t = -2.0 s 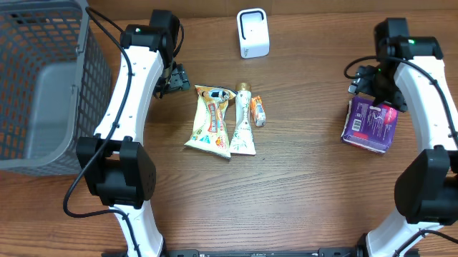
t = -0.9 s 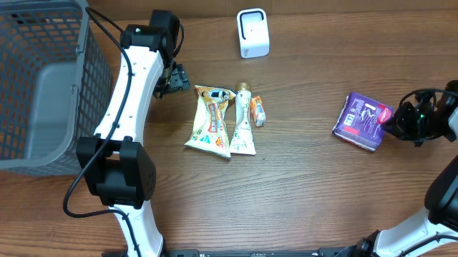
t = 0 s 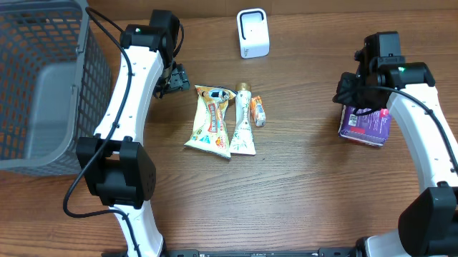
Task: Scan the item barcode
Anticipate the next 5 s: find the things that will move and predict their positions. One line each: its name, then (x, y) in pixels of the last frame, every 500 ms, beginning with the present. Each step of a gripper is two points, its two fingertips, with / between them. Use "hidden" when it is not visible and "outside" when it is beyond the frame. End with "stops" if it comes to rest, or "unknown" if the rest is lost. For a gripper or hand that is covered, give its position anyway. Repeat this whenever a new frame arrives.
purple and pink Carefree pack: (366, 119) (366, 119) (366, 119) (360, 116) (370, 110) (363, 111) (364, 110) (364, 110) (341, 110) (323, 110) (323, 110)
robot's right gripper: (345, 97)/(345, 97) (398, 81)/(428, 102) (382, 95)/(406, 115) (376, 114)/(376, 114) (389, 101)/(389, 101) (355, 103)/(355, 103) (345, 100)/(347, 101) (396, 102)/(397, 103) (342, 101)/(342, 101) (329, 93)/(356, 106) (324, 95)/(354, 107)

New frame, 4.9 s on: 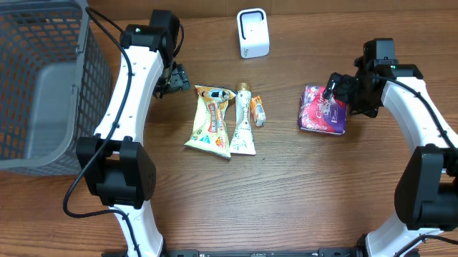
purple and pink Carefree pack: (323, 110) (323, 110) (323, 110) (323, 110) (318, 108) (295, 64) (265, 25) (256, 13) (270, 20) (409, 45) hidden
robot's right gripper: (324, 94)/(354, 107) (322, 96)/(352, 108) (319, 96)/(348, 108) (325, 107)/(344, 116) (329, 113)/(329, 113) (309, 67)/(309, 67) (271, 26)/(271, 26) (269, 14)/(269, 14) (287, 24)/(287, 24) (438, 48)/(438, 48) outside

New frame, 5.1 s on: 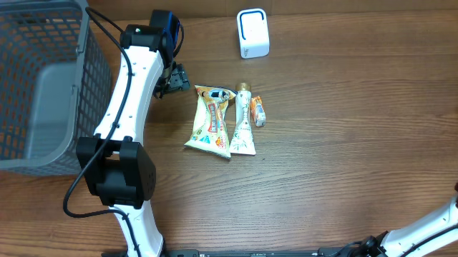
small orange tissue pack: (258, 111) (258, 111) (258, 111) (258, 111) (258, 111) (258, 111) (258, 111) (261, 108) (265, 101) (269, 92) (293, 114)
robot's right gripper: outside outside outside outside/(400, 10) (254, 54)/(284, 57) (238, 99)/(268, 102) (254, 110)/(269, 112) (264, 112)/(265, 112) (285, 85)/(285, 85) (276, 89)/(276, 89) (302, 117)/(306, 119)

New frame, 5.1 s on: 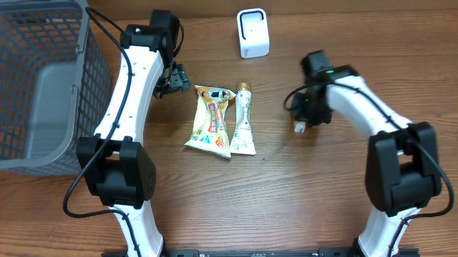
small orange tissue pack: (299, 120) (276, 121) (276, 121) (276, 121) (274, 121) (266, 113) (257, 85) (251, 49) (262, 55) hidden (258, 9)
robot's right gripper: (297, 119)/(303, 120) (268, 121)/(293, 121) (280, 103)/(301, 107) (276, 116)/(289, 119) (278, 120)/(280, 120) (271, 113)/(271, 113) (263, 90)/(263, 90) (259, 50)/(259, 50) (272, 56)/(272, 56) outside (266, 13)/(266, 12)

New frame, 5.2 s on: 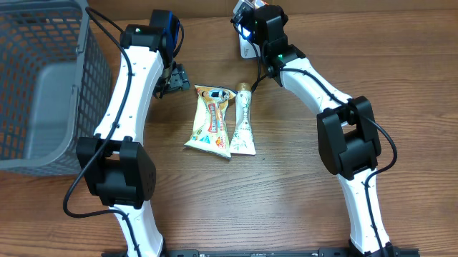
small orange tissue pack: (258, 9) (257, 9) hidden (454, 81) (456, 96) (457, 104) hidden (457, 104) stops
robot's right gripper: (264, 12)/(264, 12) (260, 13)/(260, 13) (283, 1)/(283, 1) (439, 57)/(440, 57) outside outside outside/(396, 14) (270, 59)/(306, 69) (234, 105)/(264, 109) (239, 123)/(264, 127) (223, 110)/(253, 109)

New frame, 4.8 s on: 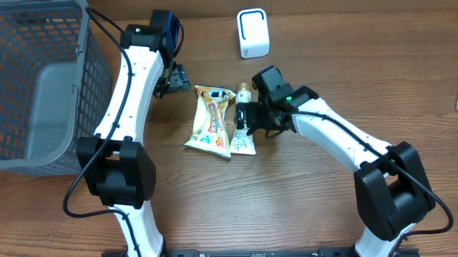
white tube with gold cap: (243, 120) (243, 120) (243, 120) (247, 120) (257, 107) (268, 78) (266, 74) (268, 59) (263, 37) (252, 26) (258, 26)
robot's right gripper: (235, 121)/(266, 122) (227, 112)/(257, 109) (234, 119)/(256, 116) (240, 118)/(246, 117) (252, 114)/(253, 114) (263, 77)/(264, 78) (262, 71)/(262, 72) (262, 65)/(262, 66) (270, 25)/(271, 25) (252, 19)/(253, 19) (265, 18)/(266, 19)

